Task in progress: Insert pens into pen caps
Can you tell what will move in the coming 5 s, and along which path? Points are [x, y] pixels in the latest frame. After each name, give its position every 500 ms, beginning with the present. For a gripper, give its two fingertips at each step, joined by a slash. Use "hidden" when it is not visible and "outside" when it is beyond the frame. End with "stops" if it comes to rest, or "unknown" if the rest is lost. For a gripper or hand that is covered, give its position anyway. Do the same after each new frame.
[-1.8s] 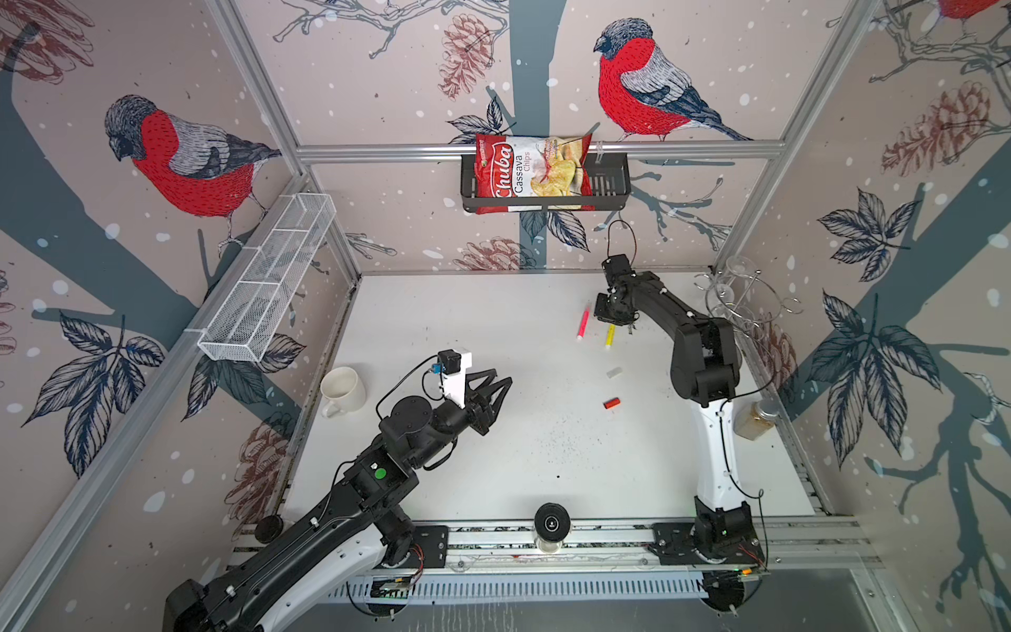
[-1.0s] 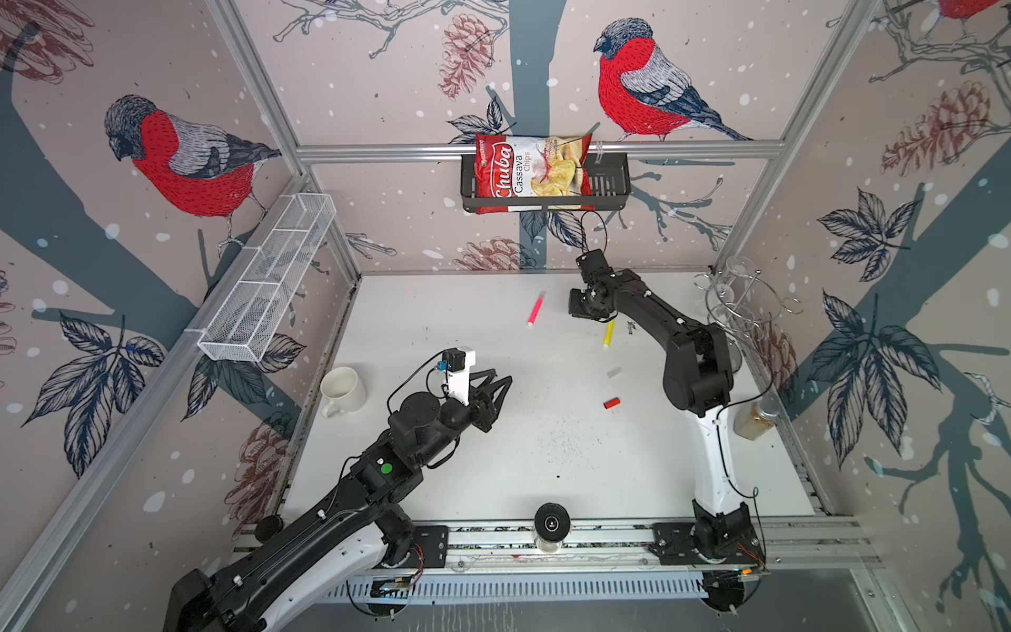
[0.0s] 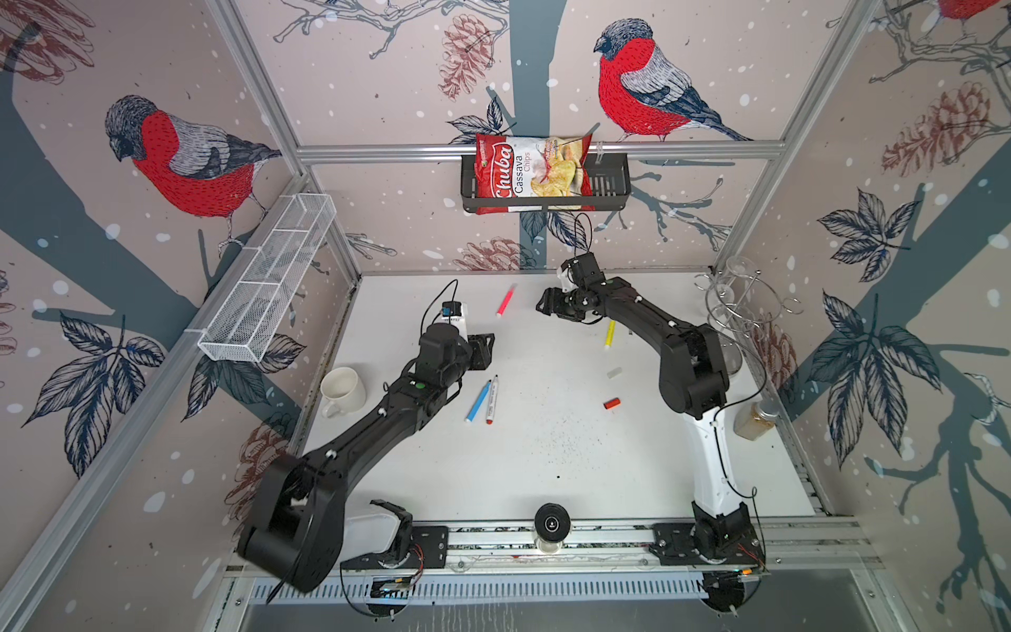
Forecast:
pink highlighter: [506, 300] [504, 299] [504, 299] hidden hidden hidden [572, 318] [591, 324] [600, 327] stops
robot's left gripper: [476, 336]/[493, 335] [498, 303]/[511, 303] [495, 298]/[508, 298] [497, 300]/[508, 300] [513, 305]/[517, 305] [541, 319]/[545, 319] [569, 321]/[573, 322] [587, 325]/[591, 325] [596, 330]/[601, 330] [600, 329]/[607, 329] [595, 321]/[605, 322]
robot's right gripper: [536, 307]/[555, 312] [563, 303]/[584, 309] [573, 310]/[593, 316] [582, 312]/[602, 317] [590, 312]/[610, 318] [601, 312]/[622, 318] [610, 312]/[630, 319] [618, 312]/[637, 320] [623, 315]/[643, 323] stops

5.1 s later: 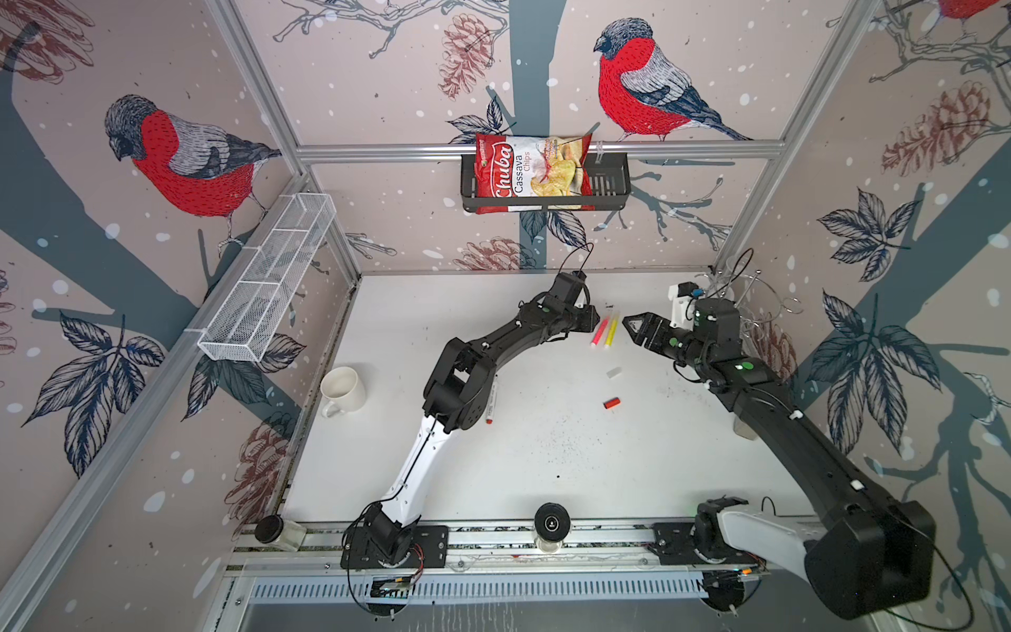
white marker pen: [491, 398] [491, 398] [491, 398] [491, 398] [491, 398] [498, 399] [512, 397] [527, 384] [537, 374] [543, 373] [545, 373]
robot's left gripper: [590, 318]/[601, 319] [543, 320]/[556, 322] [495, 366]/[510, 367] [484, 385]/[498, 385] [485, 397]/[498, 397] [494, 397]/[499, 397] [515, 392]/[520, 393] [533, 374]/[537, 376] [540, 369]/[544, 371] [545, 368]/[549, 370] [547, 368]/[554, 372]
robot's right gripper: [625, 320]/[645, 329] [627, 323]/[649, 333] [629, 327]/[654, 342] [629, 332]/[653, 348] [631, 334]/[655, 350] [634, 333]/[657, 349] [628, 337]/[649, 352] [568, 350]/[588, 352] [547, 359]/[560, 357] [541, 358]/[549, 357] [543, 356]/[546, 355]

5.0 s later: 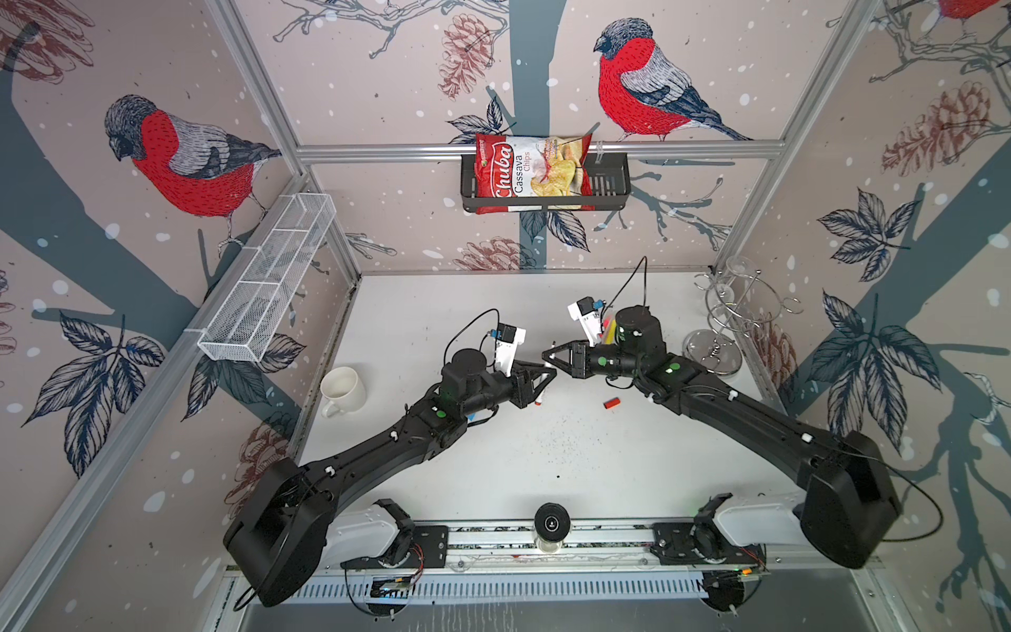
white marker pen: [545, 373] [545, 362] [545, 360] [545, 363] [524, 358] [519, 360] stops
robot's left gripper: [546, 368]/[556, 372] [550, 374]/[560, 380] [554, 375]/[560, 379] [551, 377]/[556, 380] [531, 370]/[536, 372] [524, 372]/[529, 374] [519, 375]/[525, 377] stops
robot's right gripper: [543, 355]/[546, 355] [542, 342]/[545, 341] [542, 345]/[545, 344] [543, 345]/[551, 343] [605, 324]/[631, 342] [628, 332]/[648, 368] [612, 366]/[631, 395] [604, 386]/[617, 403] [602, 395]/[612, 406] [607, 404]/[612, 409] [605, 394]/[611, 398]

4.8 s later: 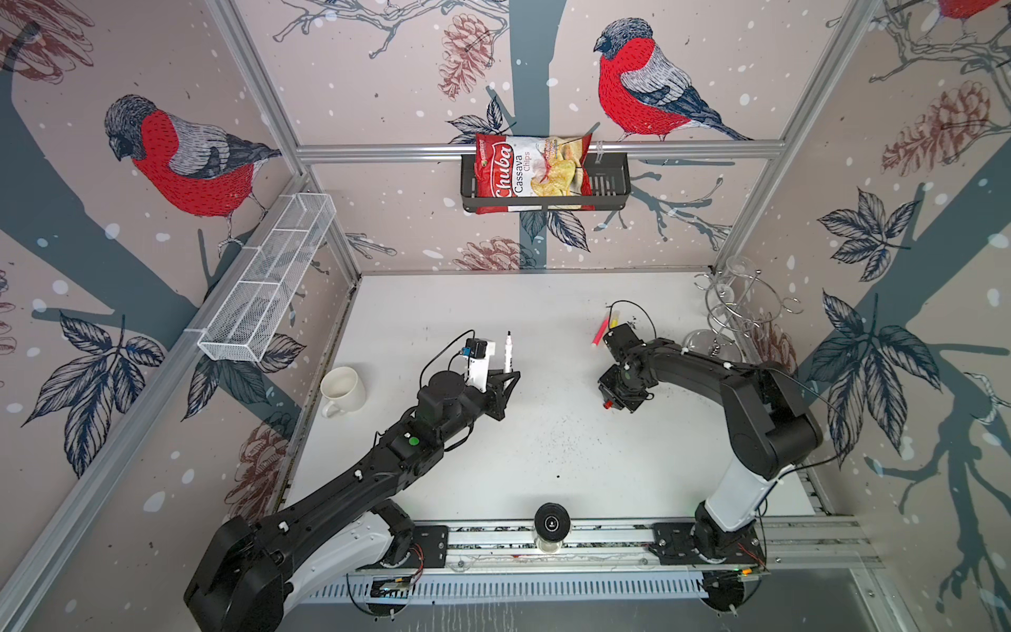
white marker pen: [507, 360] [522, 366] [536, 371] [549, 376] stops
red pen cap: [610, 403] [615, 369] [619, 335] [615, 316] [596, 324] [581, 333] [575, 337] [572, 339] [567, 343] stops
robot's left gripper: [514, 372]/[519, 374] [514, 372]/[519, 374] [537, 380]/[541, 384] [556, 390]/[560, 395] stops
robot's right gripper: [607, 403]/[612, 407] [605, 366]/[610, 370] [616, 325]/[620, 327] [611, 317]/[614, 317] [593, 325]/[595, 323] [577, 335]/[579, 333] [572, 338]/[574, 336] [570, 340]/[572, 338] [564, 347]/[566, 344] stops

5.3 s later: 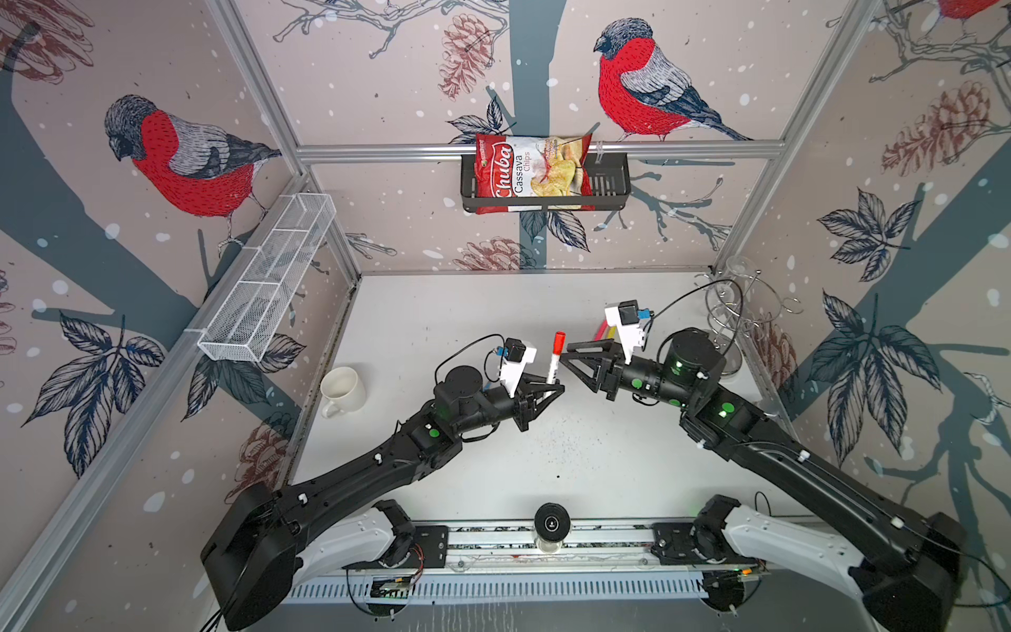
robot's right gripper: [561, 356]/[568, 348] [575, 334]/[589, 321] [561, 331]/[572, 320] [550, 336]/[556, 329] [551, 336]/[554, 333] [551, 341]/[554, 337] [547, 349]/[550, 345] [541, 353]/[544, 349] [542, 349]/[545, 345] [557, 363]/[567, 348] [544, 361]/[553, 350]

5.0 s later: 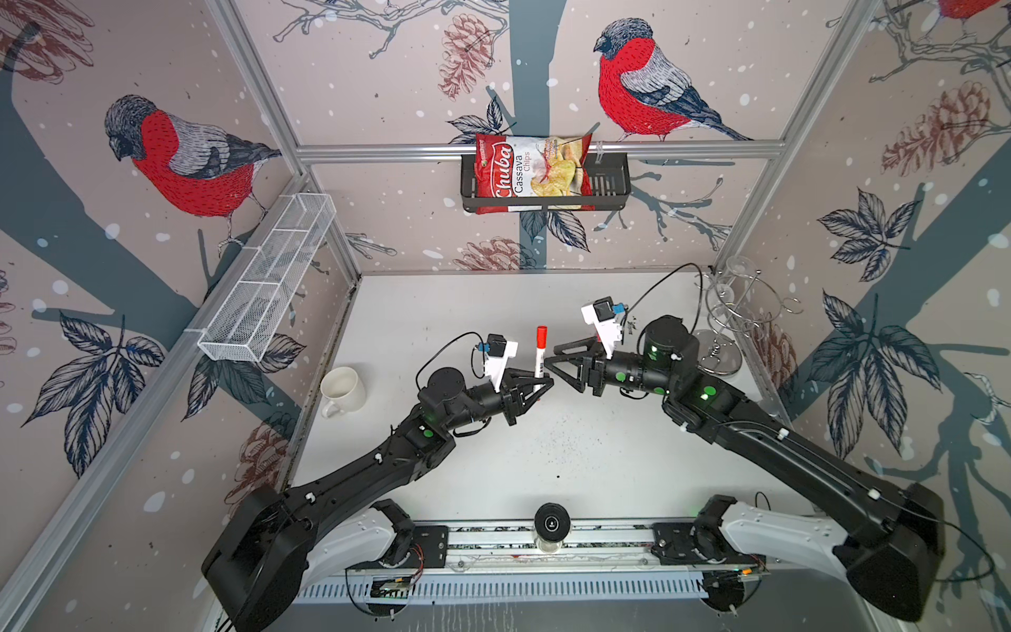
white marker pen: [539, 365] [542, 363] [543, 363] [553, 351] [594, 332] [599, 333] [609, 332] [626, 335] [627, 333] [619, 332] [619, 332]
red pen cap: [542, 337] [545, 335] [547, 335] [559, 321] [604, 305] [608, 308] hidden hidden hidden hidden hidden
robot's left gripper: [549, 377]/[553, 381] [553, 376]/[556, 381] [554, 377]/[557, 381] [551, 374]/[560, 385] [531, 366]/[546, 378] [521, 365]/[537, 374] [512, 365]/[530, 374] [508, 367]/[526, 376] [503, 368]/[522, 376] [500, 369]/[519, 377] [481, 373]/[502, 375]
robot's right gripper: [545, 361]/[554, 350] [537, 364]/[543, 357] [537, 364]/[540, 360] [541, 357]/[544, 354] [591, 325]/[595, 326] [596, 328]/[600, 330] [601, 328]/[606, 330] [628, 335]/[633, 337] [626, 330]/[630, 333] [614, 327]/[626, 336] [613, 324]/[626, 333]

